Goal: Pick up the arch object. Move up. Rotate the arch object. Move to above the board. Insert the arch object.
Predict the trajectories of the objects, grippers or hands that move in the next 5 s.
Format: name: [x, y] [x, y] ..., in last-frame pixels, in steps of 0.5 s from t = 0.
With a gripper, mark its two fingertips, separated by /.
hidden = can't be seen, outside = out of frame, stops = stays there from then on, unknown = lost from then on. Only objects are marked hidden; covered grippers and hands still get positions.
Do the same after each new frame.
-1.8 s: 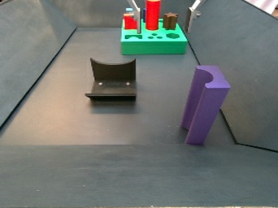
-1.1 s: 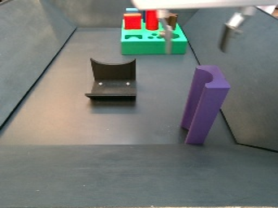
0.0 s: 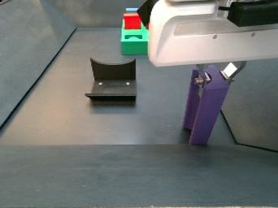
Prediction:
purple arch block: [204, 104] [204, 100] [204, 95] [203, 86] [198, 57] [184, 27] [178, 19] [175, 43] [172, 58] [171, 60] [171, 60]
gripper: [195, 97]/[224, 94] [196, 92]/[217, 91] [196, 92]/[217, 90] [199, 76]/[222, 75] [191, 43]/[214, 42] [179, 13]/[199, 13] [174, 2]/[192, 2] [170, 31]/[186, 31] [166, 50]/[182, 50] [166, 50]/[182, 50] [157, 49]/[190, 49]

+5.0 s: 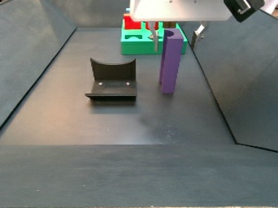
purple arch block: [171, 60] [171, 60] [171, 60] [171, 60] [171, 60] [171, 60] [171, 60] [171, 60] [172, 58] [178, 41] [186, 17]
gripper: [157, 49]/[190, 49] [159, 27]/[195, 28] [161, 18]/[199, 22] [162, 16]/[199, 24] [166, 15]/[196, 26] [171, 14]/[191, 27] [176, 14]/[185, 28] [175, 31]/[182, 46] [173, 50]/[176, 57] [182, 27]/[184, 34] outside/[195, 3]

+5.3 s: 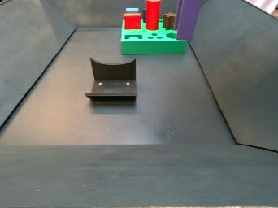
purple arch block: [190, 3] [172, 0] hidden hidden hidden hidden hidden [135, 1] [135, 7] [132, 11] [131, 14]
gripper: outside outside outside outside outside outside outside outside outside [127, 3]/[138, 3] [125, 4]/[136, 3]

